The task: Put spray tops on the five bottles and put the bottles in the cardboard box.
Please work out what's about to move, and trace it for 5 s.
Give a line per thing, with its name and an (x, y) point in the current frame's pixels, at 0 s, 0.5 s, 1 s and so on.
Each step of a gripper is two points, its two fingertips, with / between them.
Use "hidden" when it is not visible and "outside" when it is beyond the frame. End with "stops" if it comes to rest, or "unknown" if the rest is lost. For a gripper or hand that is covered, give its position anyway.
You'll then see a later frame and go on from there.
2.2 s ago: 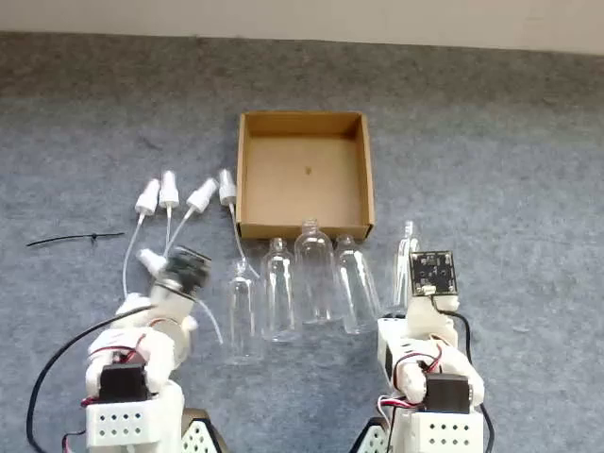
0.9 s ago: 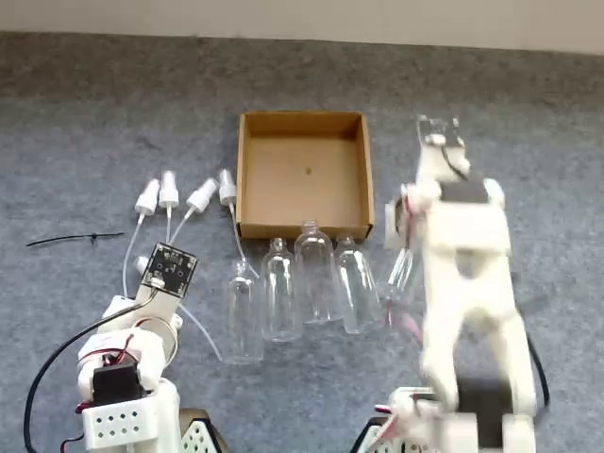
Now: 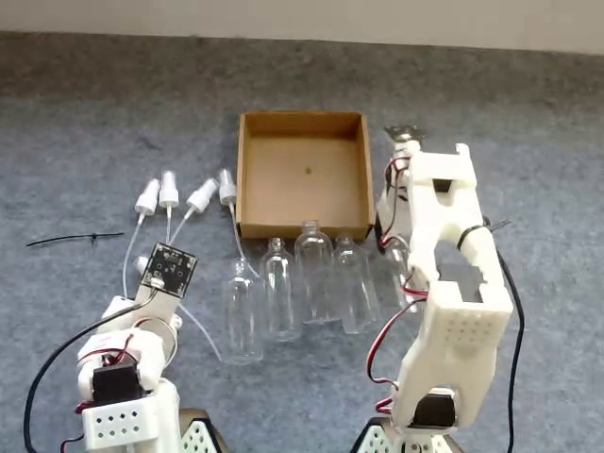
white spray top with tube: (141, 218) (141, 218) (141, 218) (141, 218) (125, 213) (105, 207) (88, 206) (111, 239) (161, 230) (216, 210) (255, 80)
clear plastic bottle: (400, 268) (428, 276) (429, 282) (429, 282) (429, 283) (429, 285) (433, 293) (438, 302) (407, 259) (367, 204) (335, 241)
left gripper: (148, 285)/(157, 288) (106, 277)/(132, 281) (94, 204)/(125, 211) (125, 192)/(155, 193) (119, 189)/(142, 191) (106, 186)/(122, 191) (88, 181)/(105, 185) (111, 207)/(130, 212) (161, 194)/(182, 200) (216, 170)/(238, 176) (247, 28)/(289, 36)
right gripper: (381, 251)/(419, 243) (406, 260)/(443, 254) (403, 268)/(440, 259) (403, 268)/(440, 259) (403, 269)/(439, 260) (403, 271)/(439, 261) (408, 286)/(442, 275) (414, 294)/(449, 286) (384, 252)/(421, 242) (345, 197)/(385, 185) (304, 225)/(351, 207)

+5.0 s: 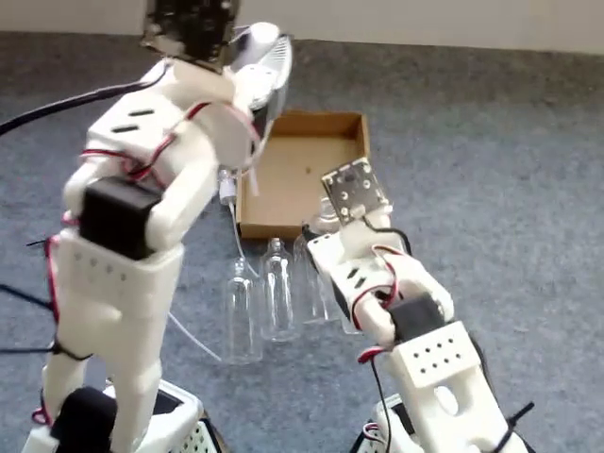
white spray top with tube: (255, 80) (325, 91) (355, 100) (359, 103) (362, 100) (356, 108) (339, 143) (330, 175) (326, 193) (331, 199) (333, 200)
left gripper: (247, 28)/(289, 36) (326, 38)/(363, 51) (360, 48)/(395, 62) (366, 52)/(401, 67) (368, 49)/(403, 63) (359, 59)/(394, 72) (335, 102)/(366, 114) (325, 133)/(356, 146) (321, 142)/(353, 156) (298, 103)/(332, 116) (310, 138)/(336, 145)

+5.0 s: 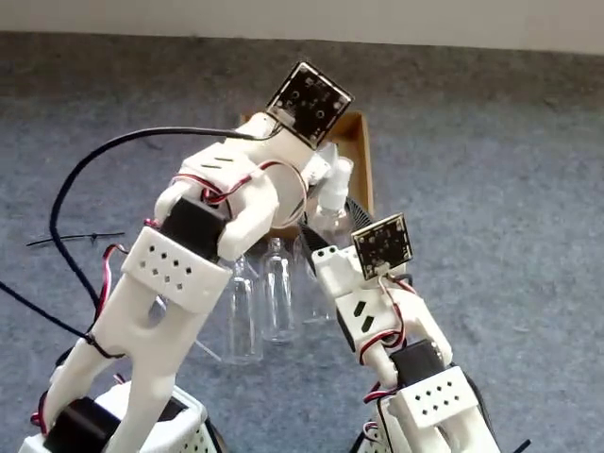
white spray top with tube: (333, 200) (334, 201) (334, 201) (332, 200) (334, 200) (342, 183) (324, 137) (266, 89) (261, 97) stops
clear plastic bottle: (327, 243) (328, 243) (328, 243) (328, 243) (331, 240) (340, 220) (321, 172) (266, 118) (262, 124) (265, 125) (267, 127)
left gripper: (310, 138)/(336, 145) (319, 135)/(341, 142) (325, 138)/(345, 146) (323, 158)/(344, 168) (306, 162)/(325, 171) (222, 171)/(236, 177) (130, 214)/(142, 217) (128, 240)/(140, 242) stops
right gripper: (301, 216)/(346, 197) (301, 217)/(347, 198) (301, 218)/(347, 198) (300, 219)/(345, 199) (304, 216)/(349, 198) (312, 191)/(359, 178) (294, 144)/(342, 132) (244, 99)/(284, 86) (239, 100)/(276, 87) (241, 102)/(278, 86) (243, 103)/(280, 86)

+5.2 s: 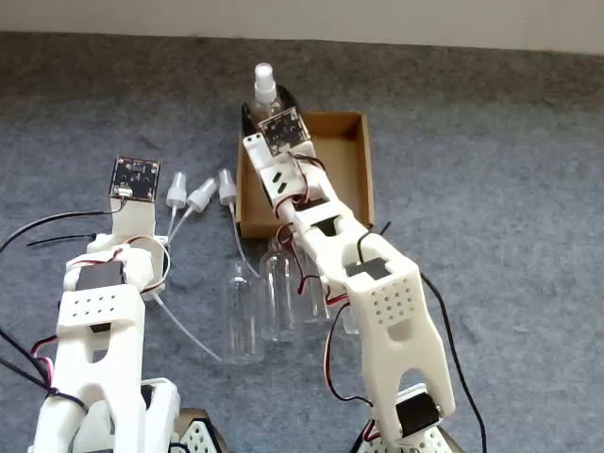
clear plastic bottle: (356, 286) (356, 286) (356, 286) (356, 286) (356, 286) (354, 287) (361, 306) (378, 315) (441, 278) (467, 264) (481, 257)
left gripper: (128, 240)/(140, 242) (128, 240)/(140, 242) (128, 240)/(140, 242) (129, 241)/(140, 243) (130, 242)/(141, 244) (130, 243)/(142, 244) (132, 243)/(144, 245) (134, 243)/(145, 245) (134, 243)/(145, 245) (138, 245)/(149, 247) (143, 246)/(154, 248)
right gripper: (244, 104)/(281, 86) (245, 108)/(293, 90) (237, 81)/(293, 62) (242, 88)/(296, 69) (304, 167)/(349, 152) (338, 247)/(378, 236) (339, 289)/(377, 279) (358, 299)/(395, 293) (425, 256)/(461, 257) (451, 237)/(487, 241) (463, 228)/(500, 233)

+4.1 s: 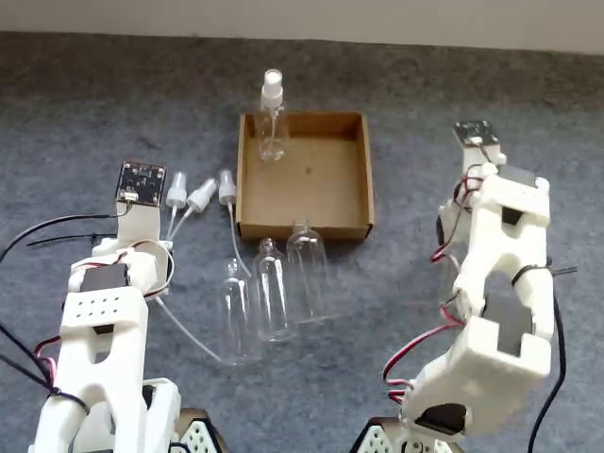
clear plastic bottle: (456, 269) (470, 262) (484, 256) (484, 256) (484, 256) (489, 260) (489, 260) (470, 240) (466, 272) (465, 312) (458, 335)
left gripper: (134, 243)/(145, 245) (139, 245)/(150, 247) (143, 246)/(155, 248) (143, 246)/(155, 248) (143, 246)/(155, 248) (143, 246)/(155, 248) (143, 246)/(155, 248) (134, 232)/(154, 235) (139, 194)/(165, 196) (147, 172)/(173, 174) (151, 170)/(175, 174)
right gripper: (441, 244)/(477, 247) (453, 235)/(489, 239) (465, 226)/(502, 231) (463, 229)/(501, 234) (462, 232)/(500, 237) (467, 243)/(505, 247) (466, 242)/(505, 246) (443, 202)/(485, 203) (438, 213)/(480, 209) (447, 264)/(480, 250) (458, 319)/(478, 293)

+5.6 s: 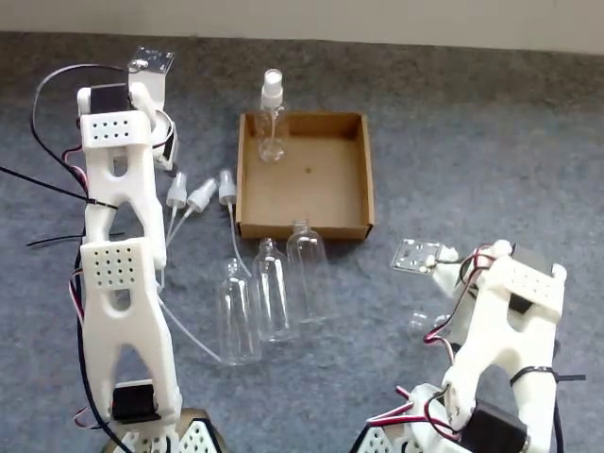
clear plastic bottle: (458, 333) (475, 326) (496, 266) (496, 254) (495, 242) (498, 238) stops
left gripper: (151, 170)/(175, 174) (155, 171)/(178, 175) (150, 192)/(173, 197) (155, 224)/(177, 230) (160, 256)/(182, 263) (162, 269)/(184, 277) stops
right gripper: (452, 351)/(465, 314) (451, 315)/(488, 308) (466, 266)/(504, 255) (463, 252)/(502, 237) (460, 237)/(501, 219) (464, 233)/(503, 211) (473, 236)/(509, 211) (473, 235)/(509, 210) (473, 233)/(510, 209) (473, 233)/(509, 209) (471, 234)/(503, 212)

